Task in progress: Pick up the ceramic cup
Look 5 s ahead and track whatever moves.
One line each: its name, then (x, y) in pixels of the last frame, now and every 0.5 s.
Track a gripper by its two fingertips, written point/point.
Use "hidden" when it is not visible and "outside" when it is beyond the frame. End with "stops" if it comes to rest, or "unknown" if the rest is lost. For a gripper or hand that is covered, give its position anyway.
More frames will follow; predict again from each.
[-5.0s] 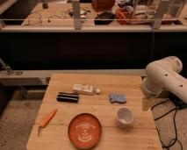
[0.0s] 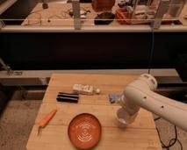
robot's right gripper: (131, 120)/(116, 101) (131, 120)/(115, 101) (131, 120)/(114, 102) (131, 119)/(114, 102) (131, 118)/(113, 102) (131, 118)/(112, 103) (132, 118)/(112, 103) (132, 117)/(111, 104) (132, 117)/(111, 105) stops

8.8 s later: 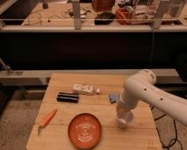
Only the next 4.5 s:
robot's right gripper: (120, 110)/(118, 109) (120, 109)/(118, 109) (122, 111)/(115, 108) (129, 114)/(109, 107) (130, 114)/(108, 107) (129, 115)/(107, 109) (126, 117)/(105, 111) (119, 118)/(108, 116) (115, 116)/(114, 116) (115, 113)/(114, 113)

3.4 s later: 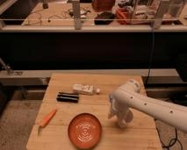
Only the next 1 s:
robot's right gripper: (120, 118)/(107, 116) (115, 117)/(114, 117) (115, 113)/(114, 113)

